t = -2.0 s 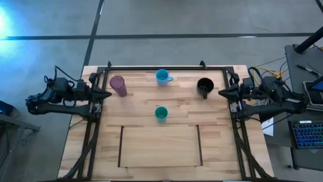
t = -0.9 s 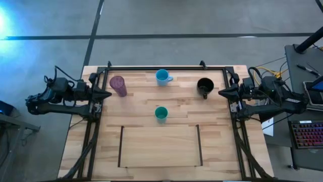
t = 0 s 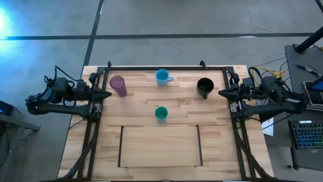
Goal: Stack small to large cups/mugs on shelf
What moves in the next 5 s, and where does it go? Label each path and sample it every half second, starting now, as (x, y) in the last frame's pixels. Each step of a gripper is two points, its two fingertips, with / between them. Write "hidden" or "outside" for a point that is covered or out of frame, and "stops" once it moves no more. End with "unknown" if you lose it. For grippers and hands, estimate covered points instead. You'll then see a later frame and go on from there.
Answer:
robot's left gripper: (117, 95)/(117, 95) (117, 95)/(117, 95) (117, 95)/(117, 95) (118, 94)/(118, 94) (119, 80)/(119, 80) (123, 79)/(123, 79) (122, 79)/(122, 79) (120, 78)/(120, 78) (124, 77)/(124, 77) stops
robot's right gripper: (217, 93)/(217, 92) (221, 87)/(221, 87) (224, 84)/(224, 83) (200, 76)/(199, 76) (198, 66)/(198, 66) (193, 76)/(193, 76) (209, 75)/(215, 73) (210, 83)/(216, 81) (209, 84)/(215, 82) (210, 85)/(213, 84) (210, 85)/(210, 85)

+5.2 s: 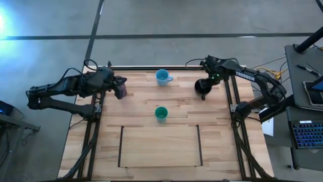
black mug: (203, 88) (198, 92) (191, 113) (187, 137) (186, 145) stops
robot's left gripper: (127, 79)/(127, 79) (128, 79)/(128, 79) (132, 83)/(132, 83) (134, 86)/(134, 86) stops
robot's right gripper: (209, 85)/(209, 85) (205, 83)/(205, 83) (196, 109)/(196, 109) (192, 134)/(192, 133) (193, 140)/(194, 139) (192, 132)/(198, 129) (179, 80)/(183, 78) (166, 76)/(170, 74) (166, 75)/(170, 72) stops

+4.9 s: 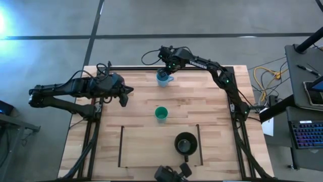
blue mug: (164, 79) (164, 79) (164, 81) (163, 83) (160, 103) (159, 131) (161, 145) (159, 147) stops
robot's left gripper: (133, 88)/(133, 88) (133, 88)/(133, 88) (133, 88)/(133, 88) (133, 88)/(133, 88) (133, 89)/(133, 89) (140, 101)/(140, 101) (143, 109)/(143, 109) (143, 109)/(143, 109) (143, 110)/(143, 110) (141, 115)/(141, 115) (139, 138)/(139, 138)
robot's right gripper: (168, 73)/(168, 73) (167, 76)/(169, 75) (168, 76)/(169, 76) (167, 77)/(167, 77) (167, 93)/(167, 92) (161, 122)/(162, 122) (160, 134)/(160, 133) (159, 138)/(159, 137) (159, 139)/(159, 136) (157, 131)/(158, 127) (164, 123)/(164, 123)

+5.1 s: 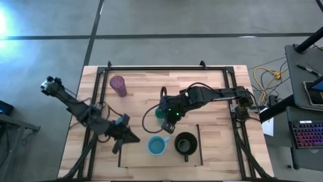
blue mug: (157, 146) (157, 146) (156, 144) (155, 142) (158, 141) (159, 140) (159, 140) (159, 140) (161, 147) stops
robot's left gripper: (140, 141)/(140, 141) (152, 163)/(152, 163) (151, 152)/(151, 152) (148, 148)/(148, 148) (149, 141)/(149, 141) (146, 137)/(146, 137) (149, 149)/(149, 149) (152, 145)/(152, 145) (152, 144)/(152, 144) (153, 146)/(153, 146) (154, 143)/(154, 143)
robot's right gripper: (166, 123)/(166, 123) (170, 129)/(170, 128) (168, 135)/(168, 134) (165, 141)/(165, 141) (167, 146)/(167, 145) (166, 138)/(166, 138) (161, 122)/(161, 122) (164, 131)/(164, 131) (168, 138)/(168, 137) (170, 132)/(170, 132) (177, 131)/(177, 131)

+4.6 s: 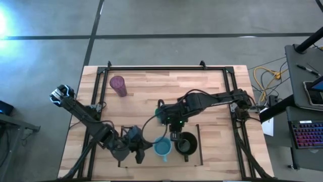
robot's right gripper: (170, 131)/(170, 131) (178, 132)/(178, 132) (181, 132)/(181, 132) (177, 137)/(177, 137) (174, 137)/(174, 137) (173, 137)/(173, 137) (174, 137)/(174, 137) (176, 138)/(176, 138) stops

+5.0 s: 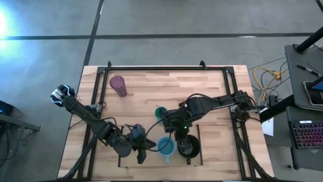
green cup: (161, 115) (161, 115) (161, 115) (161, 115) (161, 115) (161, 115) (161, 115) (161, 115) (162, 116) (161, 116) (153, 121)
robot's left gripper: (156, 144)/(156, 144) (157, 143)/(157, 143) (158, 142)/(158, 142) (158, 142)/(158, 142) (157, 139)/(157, 139) (149, 119)/(149, 119) (142, 106)/(142, 106) (137, 106)/(137, 106) (137, 107)/(137, 107) (136, 110)/(136, 110) (133, 112)/(133, 112)
robot's right gripper: (176, 140)/(176, 140) (174, 141)/(174, 140) (175, 135)/(174, 135) (174, 134)/(174, 134) (172, 127)/(172, 127) (168, 108)/(168, 107) (161, 104)/(163, 100) (163, 108)/(166, 104) (165, 109)/(166, 106) (163, 107)/(163, 107) (156, 112)/(156, 112)

